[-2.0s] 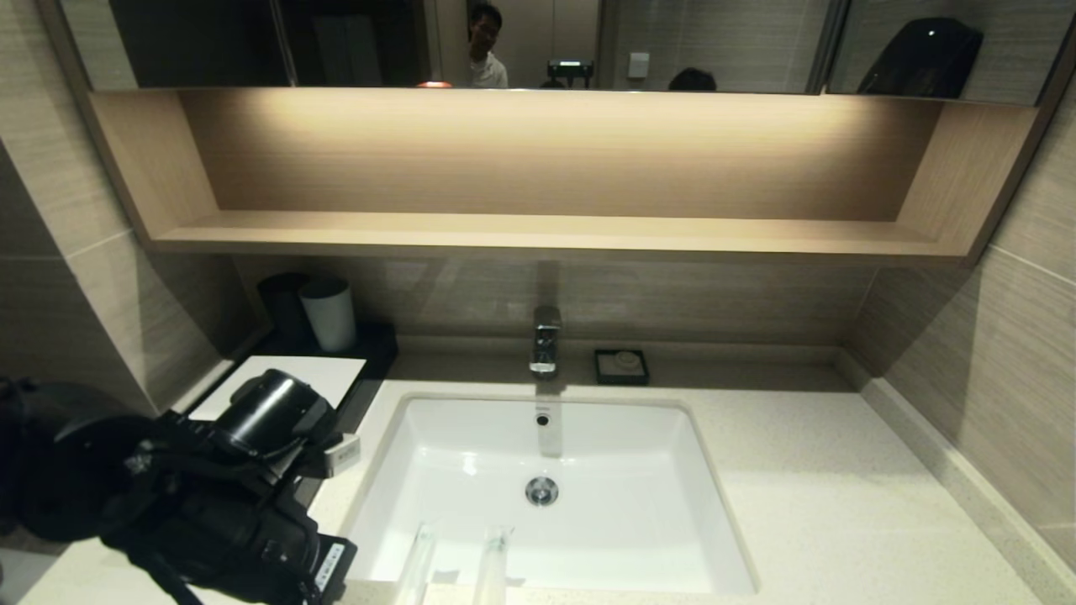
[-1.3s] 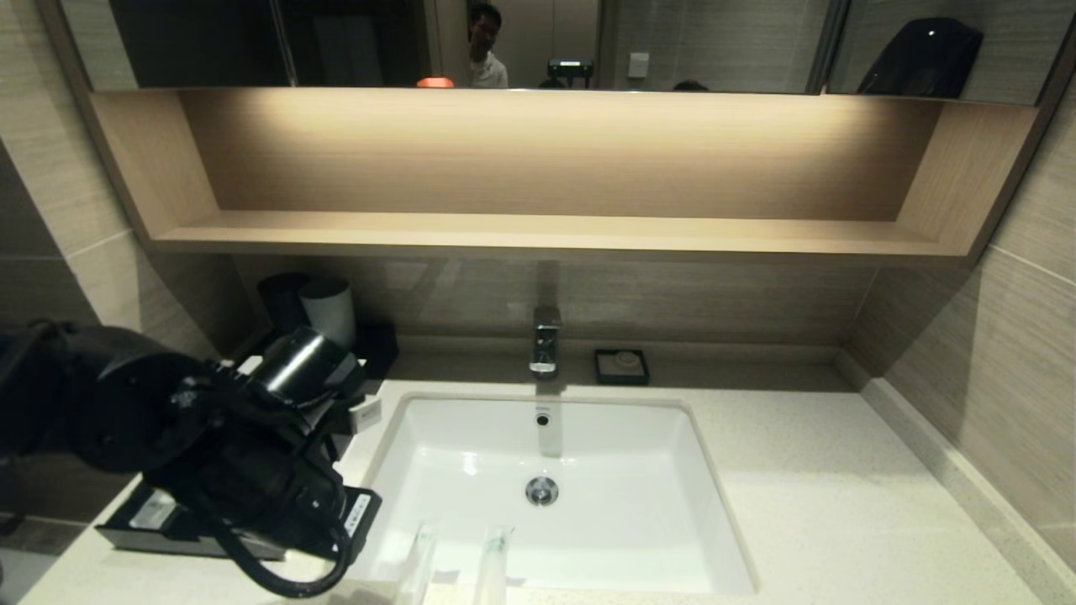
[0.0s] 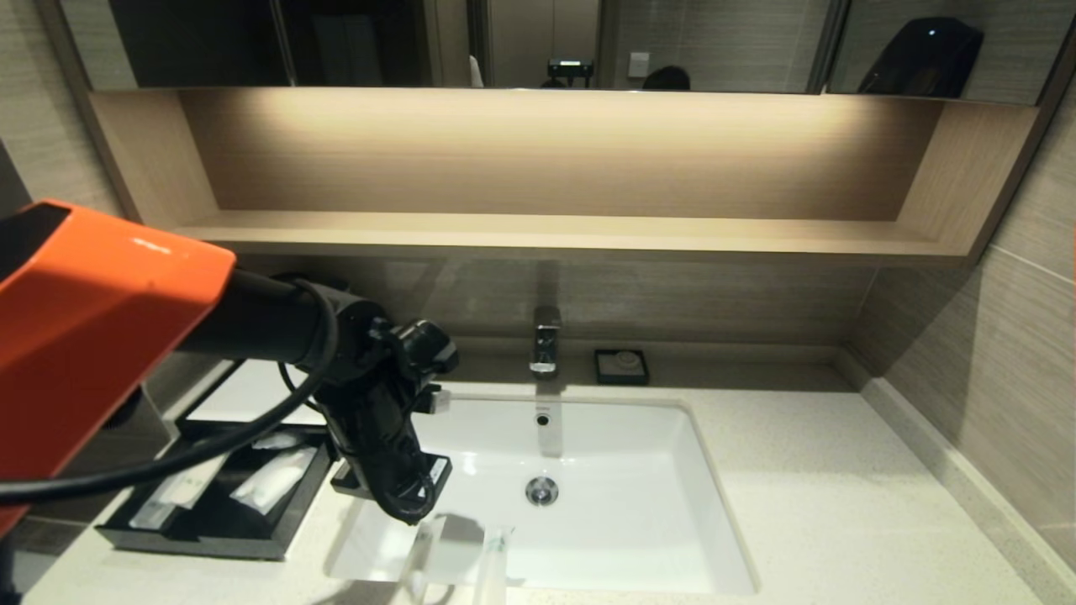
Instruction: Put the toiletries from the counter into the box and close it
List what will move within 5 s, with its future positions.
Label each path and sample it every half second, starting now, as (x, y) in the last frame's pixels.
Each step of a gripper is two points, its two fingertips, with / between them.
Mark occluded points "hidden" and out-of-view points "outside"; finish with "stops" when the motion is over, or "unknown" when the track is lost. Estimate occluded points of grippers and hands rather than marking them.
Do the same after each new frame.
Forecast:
toiletry packet with green label: (409, 593) (409, 593) (409, 593) (409, 593) (409, 593) (408, 594) (394, 595) (346, 589) (298, 582) (228, 572) (166, 559)
robot's left gripper: (411, 521)/(413, 521) (409, 526)/(445, 535) (391, 532)/(454, 550) (385, 537)/(457, 558) (383, 539)/(457, 559) (409, 547)/(427, 552) (414, 545)/(416, 545) (387, 512)/(389, 513) (330, 516)/(333, 516) (255, 495)/(258, 495) (181, 483)/(183, 483)

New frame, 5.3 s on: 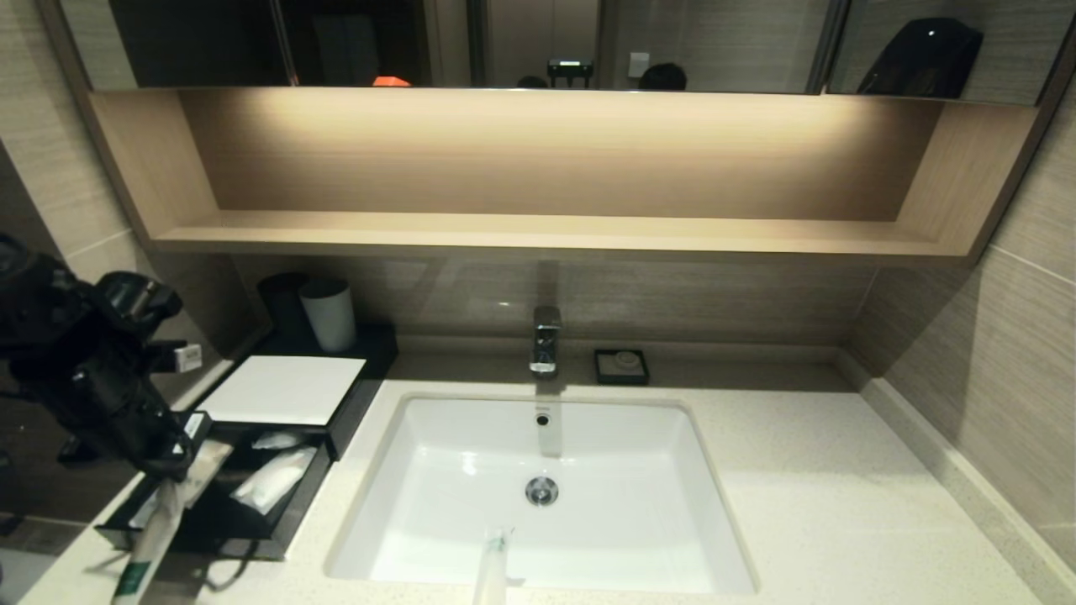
toiletry packet with green label: (146, 553) (149, 539) (165, 533) (172, 529) (180, 524) (183, 524) stops
robot's left gripper: (173, 480)/(176, 480) (178, 471)/(180, 471) (193, 471)/(195, 471) (208, 465)/(210, 465) (220, 459)/(222, 460) (225, 456)/(227, 456) (200, 456)/(248, 459) (163, 441)/(239, 445) (138, 476)/(184, 476) (132, 540)/(135, 540) (118, 595)/(121, 595)

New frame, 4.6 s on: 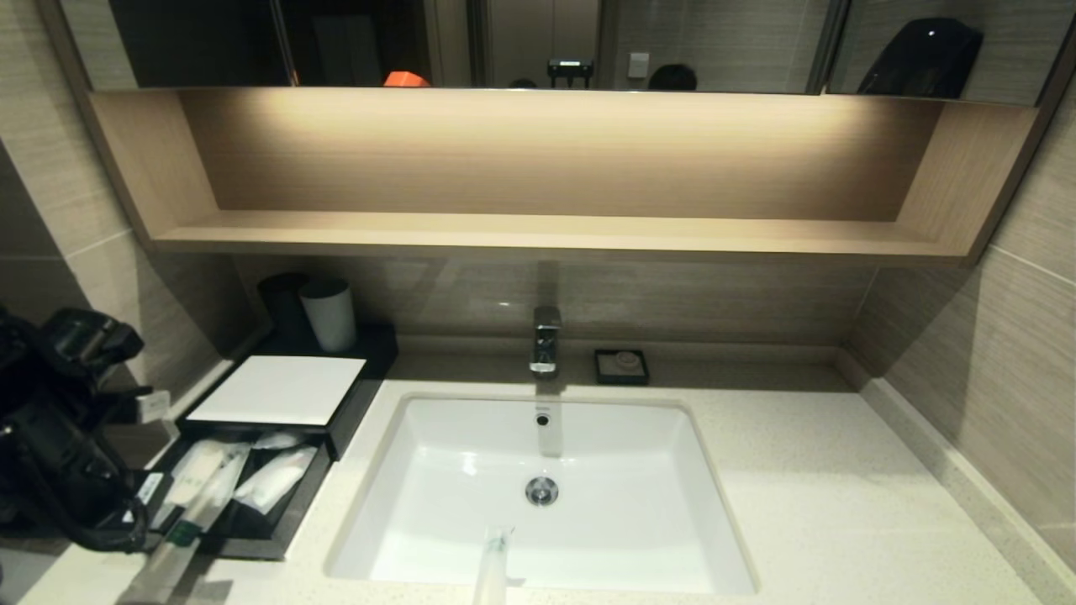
toiletry packet with green label: (190, 523) (191, 523) (192, 523) (192, 523) (192, 519) (199, 509) (205, 501) (210, 494) (215, 487) stops
robot's left gripper: (130, 550)/(133, 550) (116, 603)/(119, 603) outside outside outside (146, 591)/(149, 591) (153, 577)/(156, 577) (163, 561)/(166, 561) (169, 541)/(171, 541) (177, 537)/(179, 537) (182, 526)/(184, 526)

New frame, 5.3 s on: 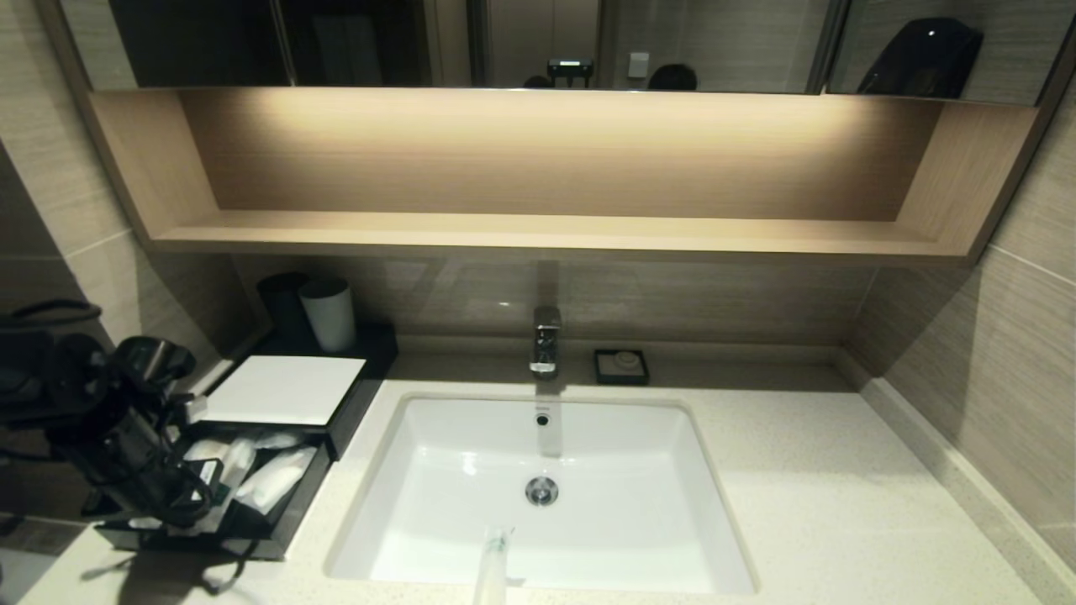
robot's left gripper: (186, 526)/(188, 526) (191, 516)/(193, 515) (188, 479)/(191, 478) (283, 430)/(285, 430) (360, 429)/(362, 429) (415, 446)/(416, 446) (446, 463)/(448, 463) (471, 521)/(473, 521) (476, 554)/(479, 554) (474, 577)/(477, 578) (502, 559)/(504, 559)

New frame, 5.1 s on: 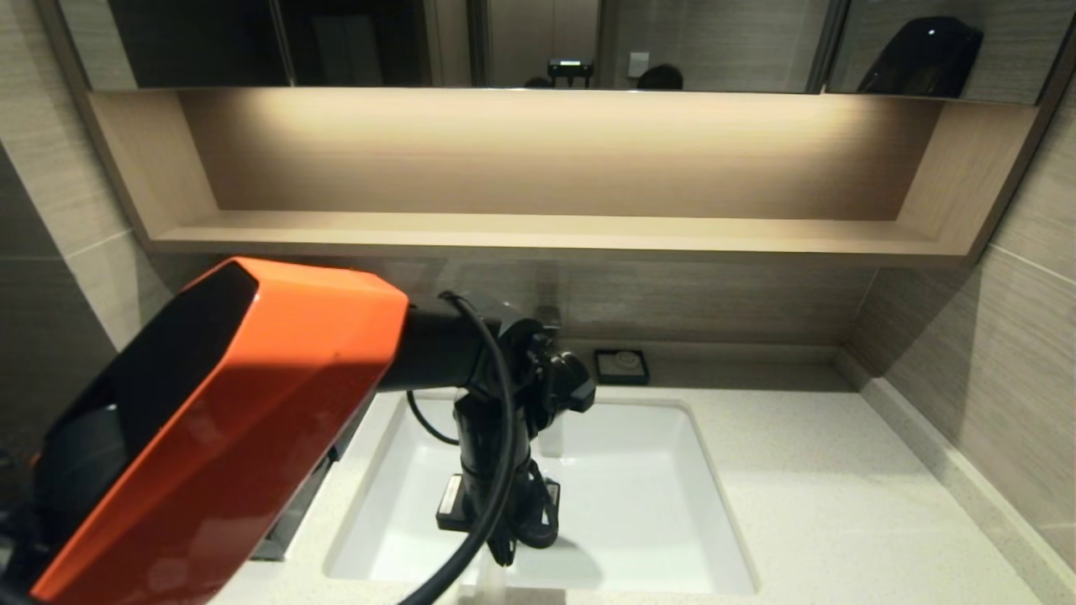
robot's left gripper: (504, 558)/(506, 559) (483, 551)/(535, 558) (451, 542)/(525, 549) (442, 540)/(524, 553) (441, 542)/(526, 559) (443, 543)/(527, 563) (448, 540)/(531, 559) (448, 539)/(529, 559) (447, 539)/(528, 558) stops

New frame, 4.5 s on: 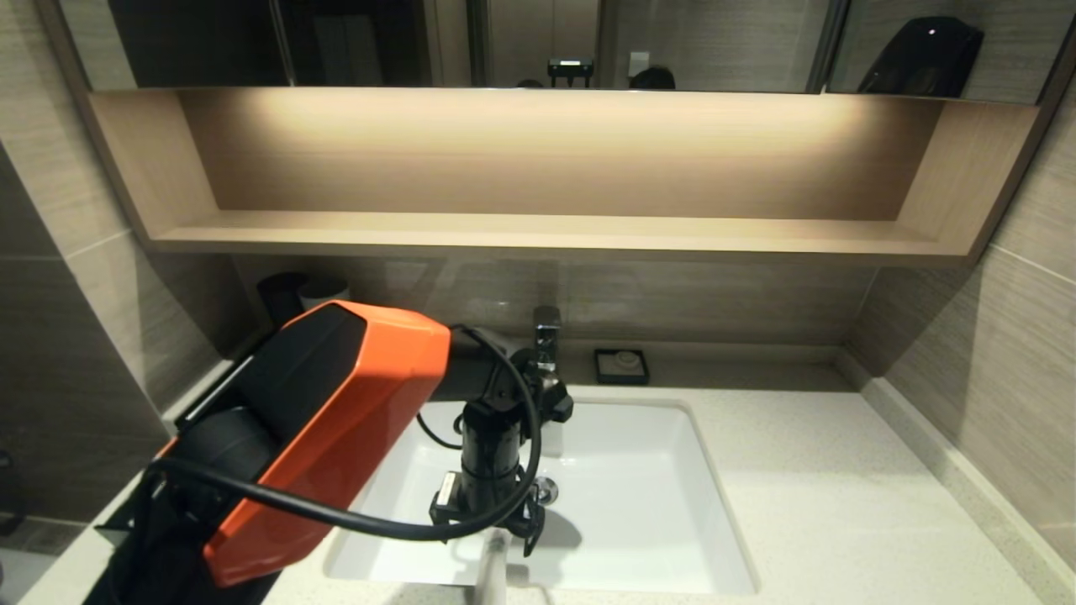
long translucent toiletry packet: (491, 592) (491, 592) (482, 594) (477, 594) (446, 576) (398, 551) (303, 531) (228, 520) (195, 517) (181, 519) (182, 525)
robot's left gripper: (445, 536)/(525, 552) (449, 537)/(522, 550) (481, 544)/(489, 545) (483, 544)/(485, 544) (473, 524)/(475, 525) (409, 468)/(411, 468) (321, 432)/(323, 432) (252, 426)/(254, 426) (220, 428)/(222, 428) (204, 436)/(207, 436) (205, 446)/(208, 446)

